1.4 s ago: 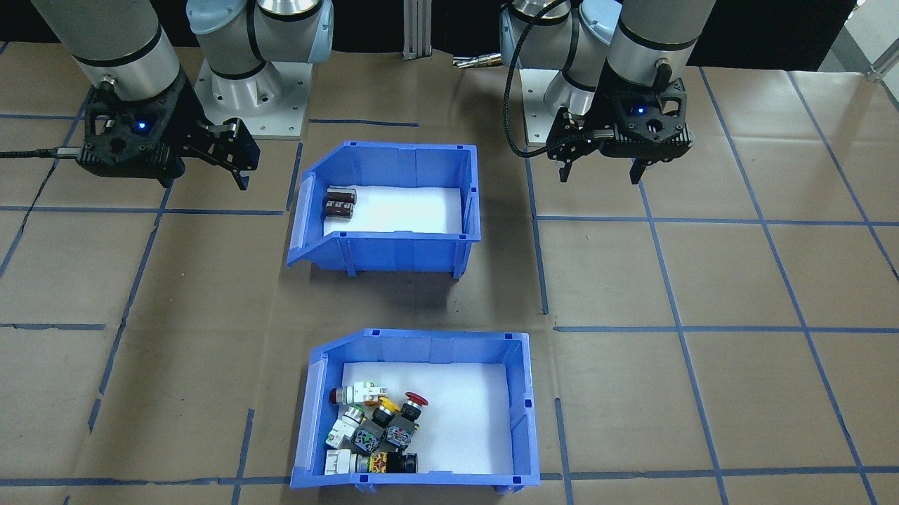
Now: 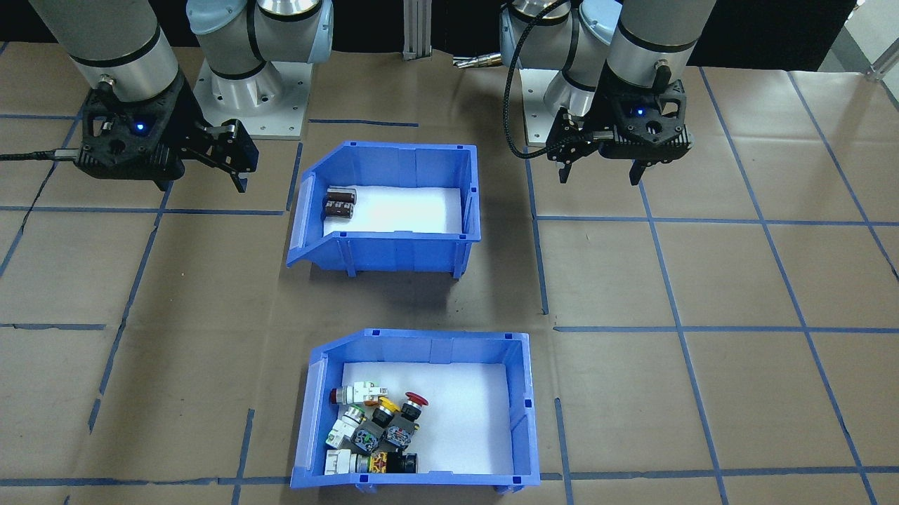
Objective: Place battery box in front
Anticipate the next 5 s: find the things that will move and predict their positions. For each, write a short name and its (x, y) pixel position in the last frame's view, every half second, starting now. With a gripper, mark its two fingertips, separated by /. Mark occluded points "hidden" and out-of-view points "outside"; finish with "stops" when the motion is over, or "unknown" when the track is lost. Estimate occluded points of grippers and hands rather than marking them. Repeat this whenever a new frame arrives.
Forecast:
blue bin with push buttons: (416, 408) (416, 408) (416, 408) (416, 408) (416, 408) (416, 408) (416, 408) (418, 413) (421, 417) (351, 415) (266, 412)
left gripper: (242, 191)/(164, 188) (260, 224)/(202, 230) (279, 257)/(240, 271) (317, 291)/(295, 311) (409, 330)/(399, 347) (438, 341)/(433, 355) (461, 348)/(459, 361) (452, 354)/(452, 367) (444, 359)/(444, 373) (370, 355)/(367, 368) (281, 348)/(274, 360)
right gripper: (565, 182)/(635, 184) (554, 178)/(622, 180) (544, 174)/(609, 177) (528, 168)/(586, 168) (496, 158)/(535, 145) (480, 144)/(504, 130) (466, 130)/(475, 116) (444, 138)/(451, 124) (423, 145)/(427, 132) (414, 157)/(418, 145) (408, 170)/(411, 159)

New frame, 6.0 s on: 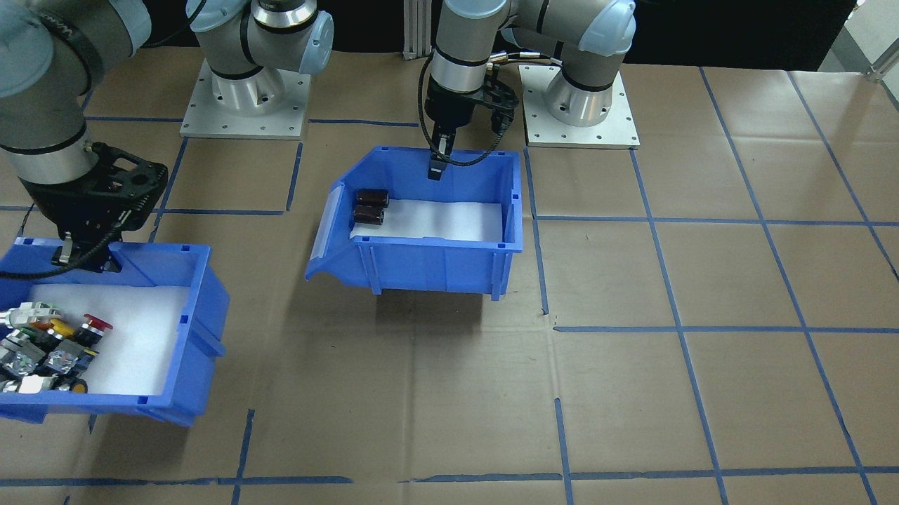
blue bin with dark batteries: (420, 220) (421, 272) (423, 324) (424, 376) (418, 386) (411, 395) stops
blue bin with push buttons: (95, 331) (90, 318) (85, 305) (80, 292) (104, 275) (127, 258) (153, 244) (182, 238) (213, 232) (255, 220) (297, 209)
left gripper: (84, 261)/(70, 271) (82, 248)/(69, 257) (81, 235)/(68, 244) (79, 222)/(67, 230) (102, 208)/(93, 216) (126, 194)/(118, 202) (151, 183)/(145, 191) (181, 179)/(176, 188) (212, 174)/(210, 184) (260, 163)/(259, 173) (308, 152)/(307, 162)
right gripper: (435, 178)/(438, 167) (443, 229)/(447, 217) (451, 280)/(455, 268) (459, 331)/(464, 318) (446, 340)/(449, 328) (434, 350)/(434, 337) (433, 353)/(434, 339) (464, 342)/(474, 324) (498, 327)/(519, 306) (547, 273)/(598, 262) (597, 219)/(677, 219)

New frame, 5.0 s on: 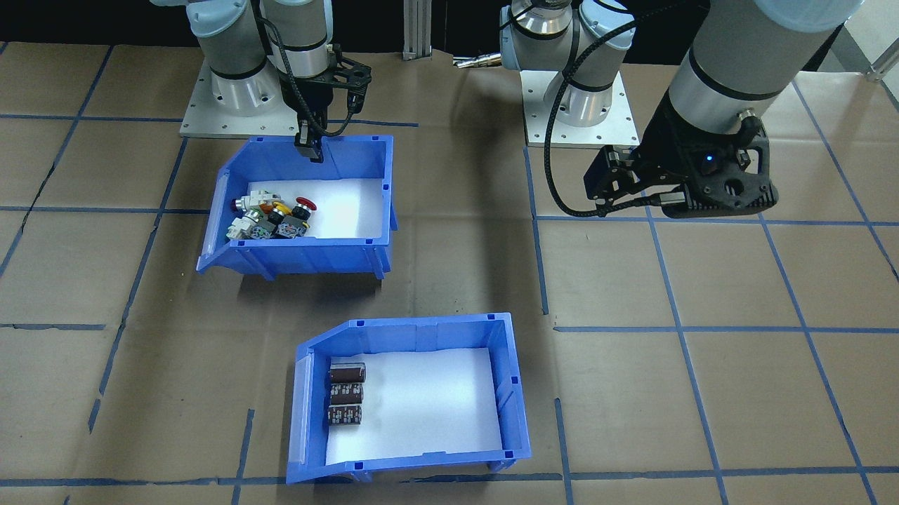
blue bin with push buttons: (301, 208) (329, 212) (357, 216) (367, 219) stops
left gripper: (312, 151)/(312, 161) (339, 156)/(338, 166) (366, 161)/(365, 172) (377, 165)/(376, 176) (377, 168)/(375, 180) (377, 168)/(376, 183) (355, 164)/(341, 181) (313, 156)/(275, 177) (272, 149)/(210, 172) (253, 161)/(183, 174) (240, 178)/(165, 176)
right gripper: (601, 215)/(684, 215) (595, 203)/(675, 203) (590, 192)/(666, 192) stops

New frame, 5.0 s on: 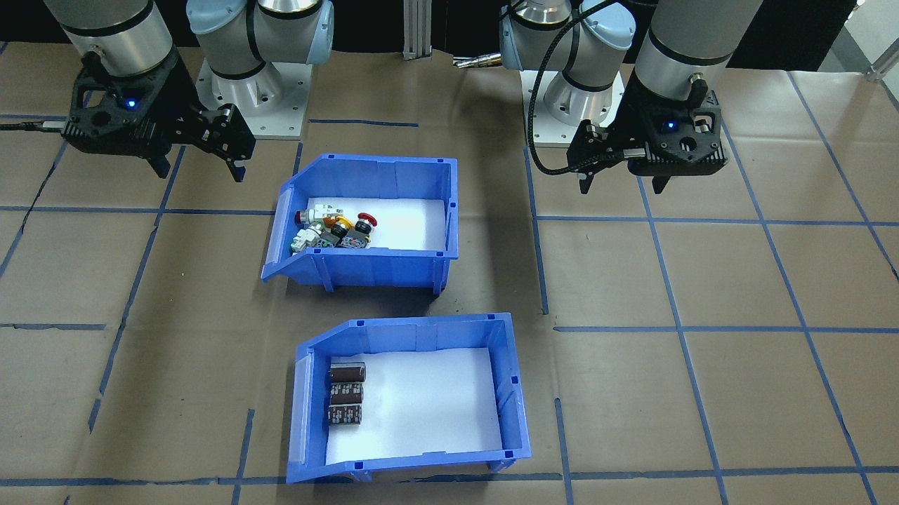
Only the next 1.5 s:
left gripper: (239, 180)/(163, 177) (236, 189)/(161, 183) (234, 198)/(159, 189) (232, 205)/(157, 194)

